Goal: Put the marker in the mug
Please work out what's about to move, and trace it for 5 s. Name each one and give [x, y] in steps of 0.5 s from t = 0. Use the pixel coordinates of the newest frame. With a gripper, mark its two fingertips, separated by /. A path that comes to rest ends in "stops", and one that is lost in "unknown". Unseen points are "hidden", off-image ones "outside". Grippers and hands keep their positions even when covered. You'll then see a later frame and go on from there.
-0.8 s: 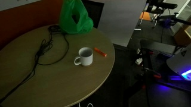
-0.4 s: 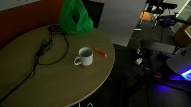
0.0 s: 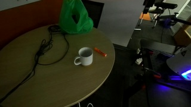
orange marker: [100, 52] [100, 52] [100, 52] [100, 52] [100, 52] [100, 52] [100, 51] [102, 46] [103, 39] [98, 40] [92, 40]
gripper: [144, 5]/[144, 13] [125, 22]/[123, 28] [112, 37]/[109, 43] [108, 44]/[103, 51] [105, 46]/[100, 52] [102, 48]/[97, 53] [99, 50]/[98, 52] [99, 44]/[99, 45] [100, 38]/[101, 40] [100, 40]/[100, 42] [90, 39]/[90, 40]

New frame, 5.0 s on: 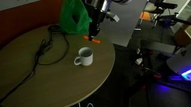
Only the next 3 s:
orange marker: [92, 40] [83, 42] [81, 45] [83, 49] [85, 53] [85, 56] [86, 58]
gripper: [90, 39]/[90, 40] [81, 41]/[82, 42] [79, 44]/[80, 46] [79, 48]/[80, 49] [82, 52]/[84, 54] [84, 49]/[91, 55] [89, 43]/[98, 47]

